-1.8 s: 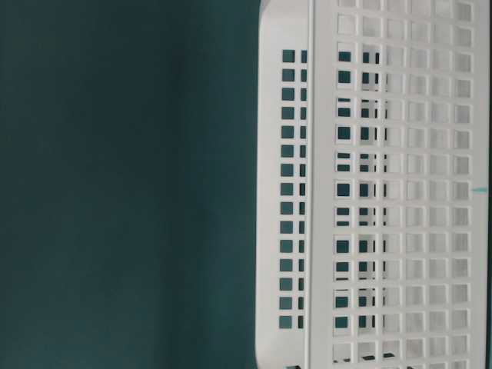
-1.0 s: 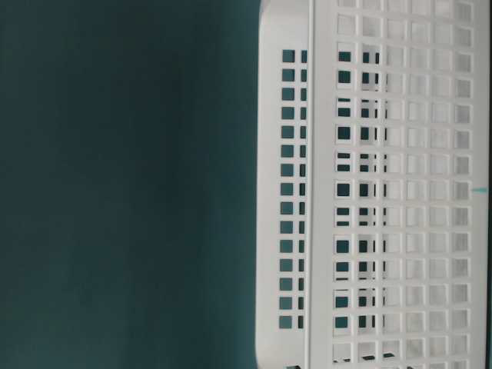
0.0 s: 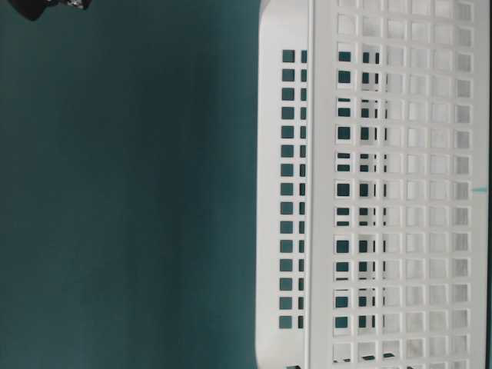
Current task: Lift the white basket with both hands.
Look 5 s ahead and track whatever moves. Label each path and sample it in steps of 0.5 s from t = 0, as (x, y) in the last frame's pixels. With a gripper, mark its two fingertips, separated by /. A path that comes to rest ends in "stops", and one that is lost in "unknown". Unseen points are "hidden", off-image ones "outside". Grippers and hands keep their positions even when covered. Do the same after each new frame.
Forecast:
white plastic basket: (375, 187) (375, 187) (375, 187) (375, 187) (375, 187) (376, 187) (374, 188) (313, 182) (145, 181) (19, 169) (12, 140)
left gripper: outside outside outside (307, 346)/(304, 341) (369, 336)/(365, 330) (384, 356)/(372, 346) (388, 365)/(373, 356) (347, 353)/(324, 350) (203, 354)/(171, 356) (27, 352)/(8, 348) outside
right gripper: outside outside (279, 6)/(276, 8) (332, 25)/(331, 29) (367, 33)/(364, 36) (382, 16)/(375, 22) (389, 4)/(378, 11) (325, 3)/(302, 12) (182, 0)/(167, 2) outside outside

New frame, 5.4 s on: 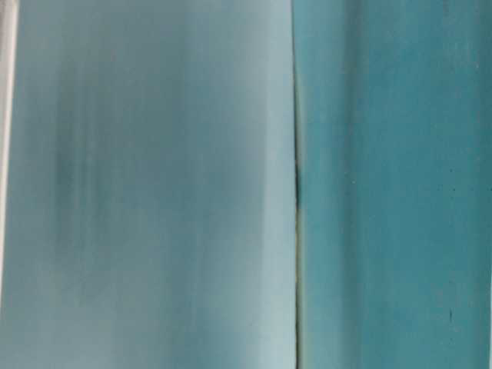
white plastic basket: (5, 115) (5, 56) (20, 173) (84, 182) (197, 186) (297, 185) (347, 184) (368, 186) (371, 187) stops
left gripper: outside outside outside (132, 365)/(105, 367) (241, 367)/(211, 367) (334, 367)/(298, 362) (386, 367)/(351, 356) (396, 367)/(370, 356) (399, 367)/(374, 357) (400, 367)/(376, 359) (386, 346)/(364, 336)
right gripper: outside outside outside outside (226, 1)/(206, 8) (320, 1)/(300, 8) (370, 0)/(352, 5) (393, 1)/(377, 10) (397, 4)/(379, 14) (398, 6)/(380, 17) (390, 25)/(377, 34)

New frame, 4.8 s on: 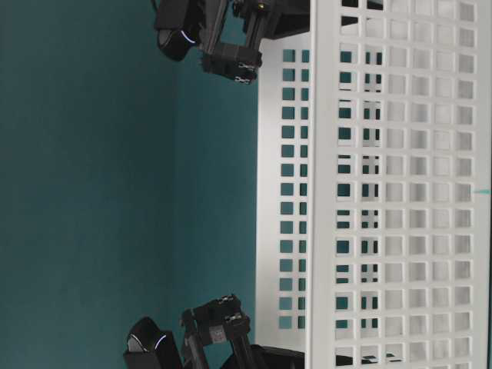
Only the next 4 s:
white plastic basket: (374, 188) (372, 188) (366, 188) (360, 186) (371, 188) stops
left gripper: (400, 367)/(377, 359) (367, 317)/(347, 305) (319, 309)/(310, 304) (273, 310)/(269, 305) (246, 334)/(243, 328) outside outside outside outside
right gripper: (398, 6)/(380, 17) (379, 50)/(373, 56) (358, 44)/(354, 48) (329, 31)/(325, 35) (305, 9)/(302, 16) (181, 31)/(179, 38) (81, 48)/(75, 55) outside outside

